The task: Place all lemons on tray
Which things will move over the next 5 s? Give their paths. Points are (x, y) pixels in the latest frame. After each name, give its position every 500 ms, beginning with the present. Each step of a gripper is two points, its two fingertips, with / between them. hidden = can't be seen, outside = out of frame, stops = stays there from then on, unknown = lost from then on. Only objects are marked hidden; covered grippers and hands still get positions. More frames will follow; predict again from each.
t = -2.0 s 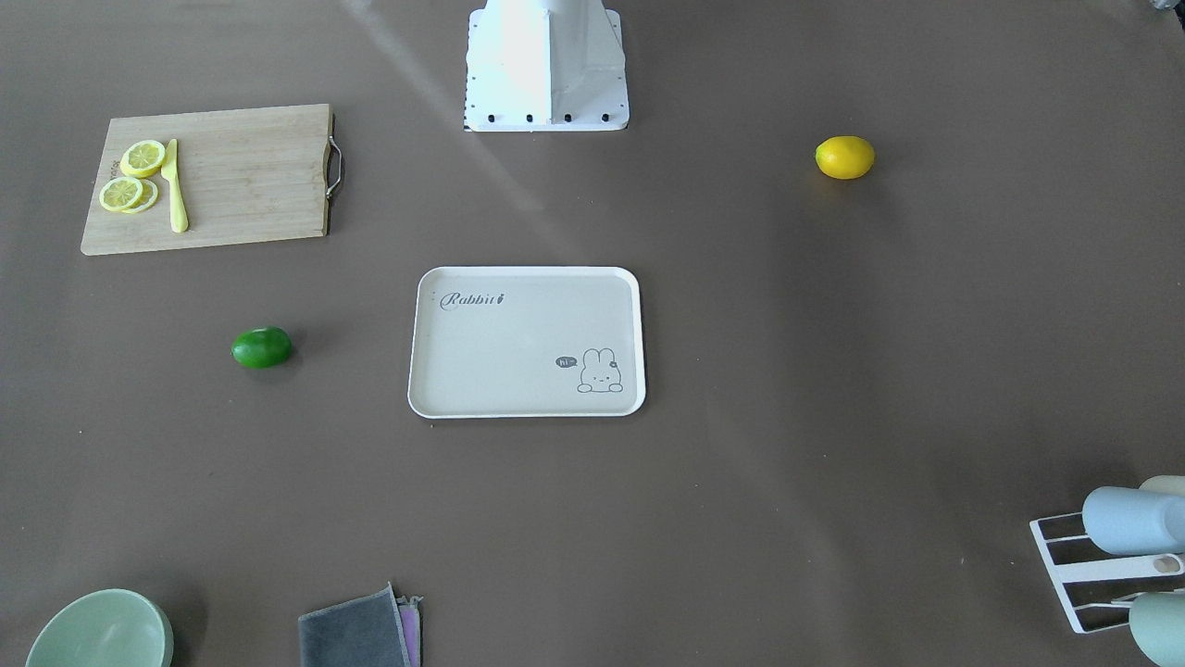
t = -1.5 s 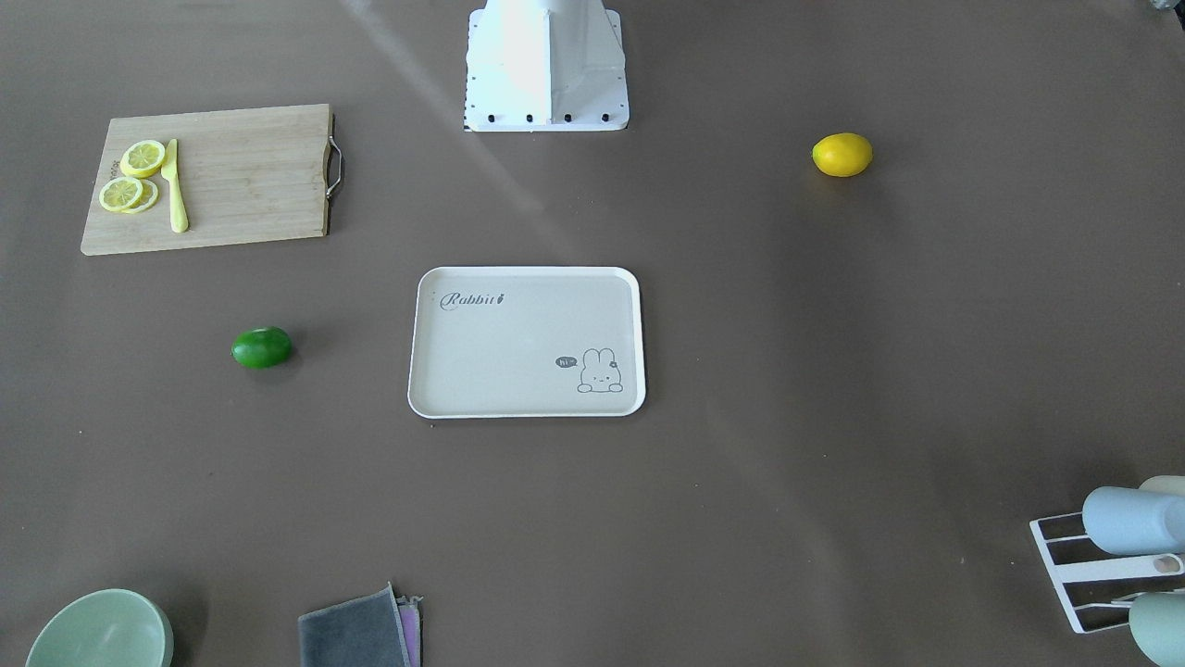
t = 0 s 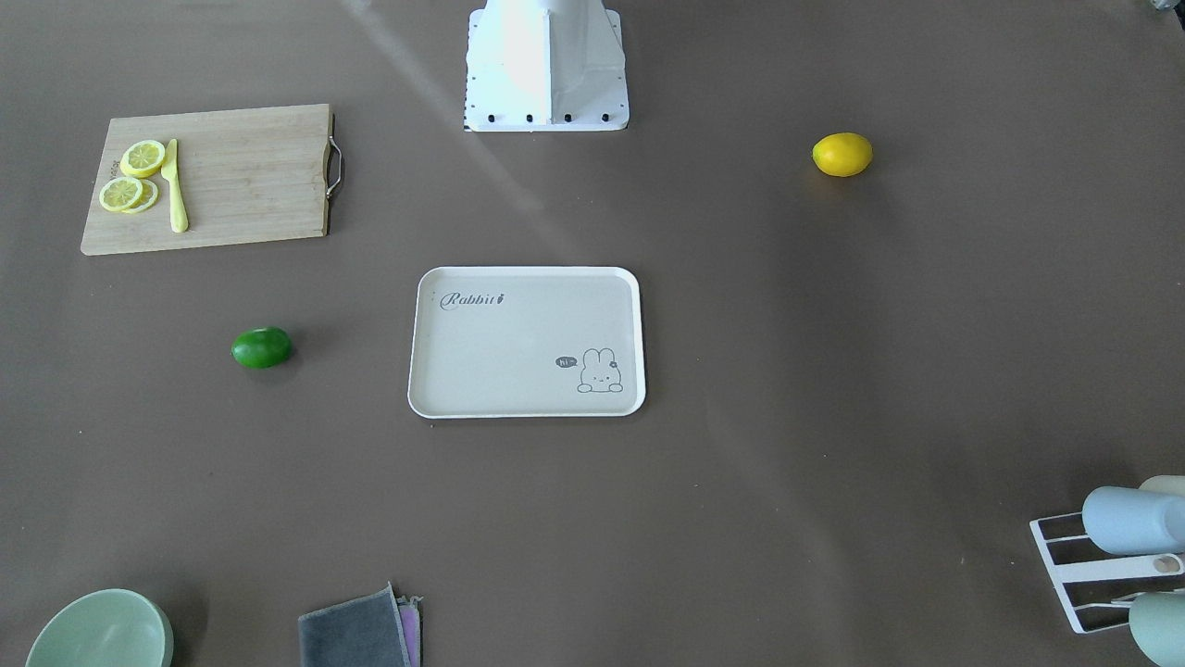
green lime: (261, 346) (261, 346) (261, 346) (261, 346) (261, 346) (261, 346) (261, 346) (261, 346) (261, 346) (262, 346) (274, 319)
robot's left gripper: outside outside outside outside/(1171, 265) (1166, 267)/(1101, 251) (1088, 255)/(1028, 229) (1017, 242)/(964, 207) (1002, 234)/(952, 198) (976, 226)/(930, 187) (960, 217)/(916, 177) (941, 193)/(905, 147)
robot's right gripper: outside outside outside (35, 284)/outside (170, 309)/(97, 324) (278, 308)/(210, 341) (284, 318)/(226, 366) (288, 329)/(236, 379) (290, 333)/(241, 381) (290, 336)/(253, 370) (307, 317)/(264, 349)

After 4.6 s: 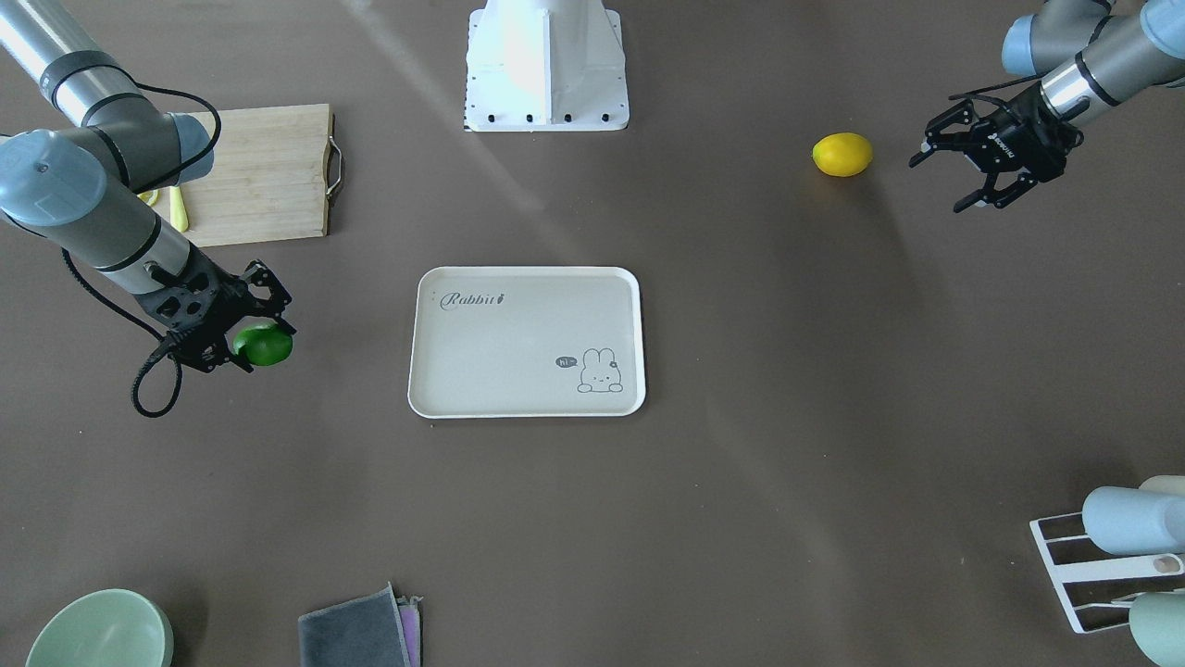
green lime: (263, 345) (279, 309) (295, 273) (329, 275) (367, 285) (398, 296) (420, 306) (432, 312) (443, 319) (445, 324) (442, 339)
yellow lemon: (842, 154) (842, 154) (842, 154) (842, 154) (842, 154) (842, 154) (842, 151) (840, 139) (839, 128) stops
robot's left gripper: (952, 210)/(911, 168) (938, 190)/(905, 143) (872, 193)/(847, 143) (846, 189)/(824, 139) (844, 188)/(823, 138) (850, 190)/(829, 140) (855, 185)/(837, 139) (822, 145)/(814, 123) (776, 141)/(775, 140) (801, 159)/(787, 125) (862, 156)/(840, 101)
robot's right gripper: (293, 334)/(254, 368) (314, 302)/(268, 333) (329, 264)/(279, 290) (365, 265)/(315, 289) (407, 283)/(358, 303) (437, 298)/(389, 316) (454, 308)/(406, 324) (465, 318)/(417, 334) (474, 320)/(426, 336) (480, 321)/(432, 337) (468, 350)/(420, 361)

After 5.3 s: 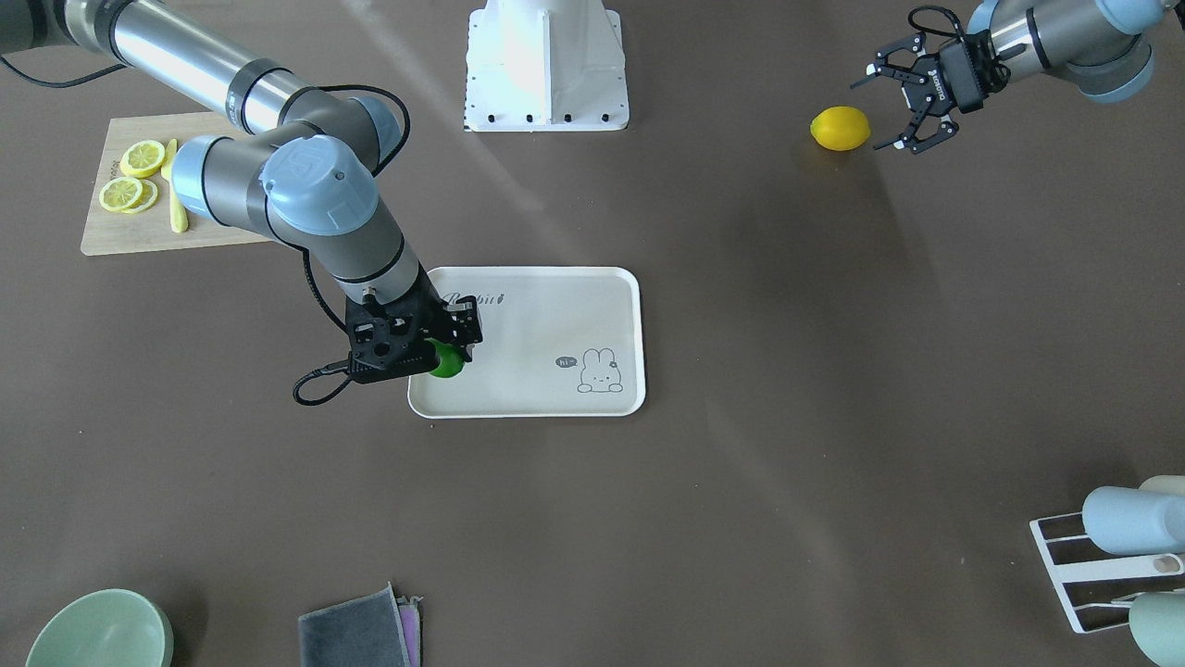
green lime: (439, 356) (452, 346) (466, 335) stops
robot's left gripper: (874, 149)/(852, 94) (892, 135)/(871, 79) (900, 132)/(880, 76) (898, 137)/(883, 82) (877, 142)/(865, 88) (854, 149)/(843, 96) (850, 151)/(840, 99) (847, 156)/(837, 103) stops
robot's right gripper: (468, 360)/(420, 370) (494, 340)/(431, 351) (486, 342)/(416, 353) (449, 350)/(374, 361) (406, 366)/(329, 374) (334, 372)/(257, 380) (278, 376)/(203, 385) (185, 363)/(108, 379) (81, 346)/(3, 365) (40, 341)/outside (26, 340)/outside

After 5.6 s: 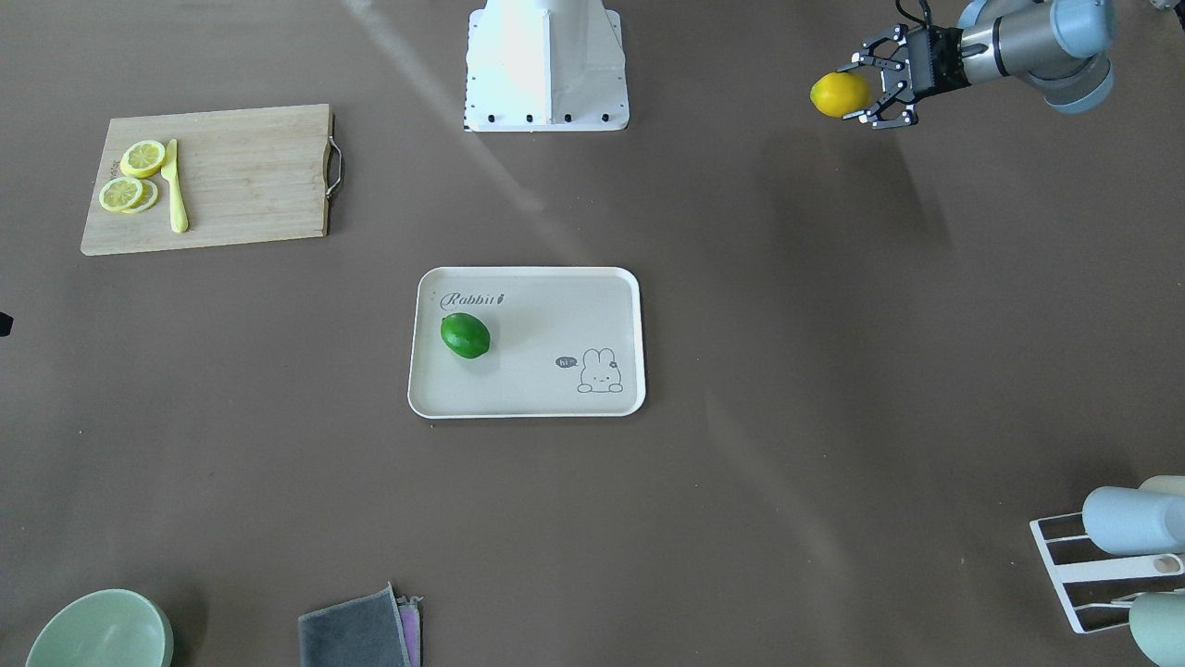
yellow lemon: (841, 95) (798, 74) (745, 155) (687, 244) (621, 296) (579, 314) (578, 331) (579, 338) (573, 338) stops
robot's left gripper: (844, 120)/(838, 78) (799, 101)/(792, 56) (733, 178)/(712, 133) (710, 281)/(672, 246) (638, 310)/(597, 285) (592, 332)/(550, 311) (608, 350)/(548, 320) (708, 406)/(640, 380) (984, 448)/(903, 418) outside/(1131, 371) outside
robot's right gripper: (8, 329)/outside outside outside outside outside outside outside outside outside outside outside

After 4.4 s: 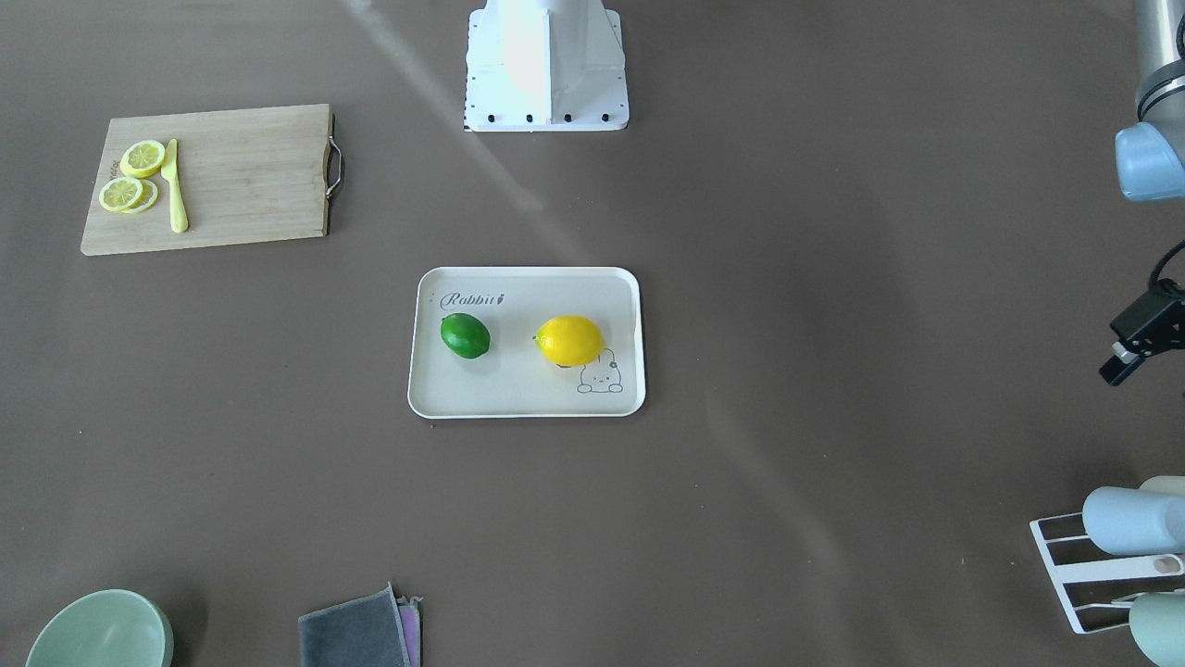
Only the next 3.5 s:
robot's left gripper: (1177, 408)/(1096, 384) outside/(1180, 326) outside outside outside stops

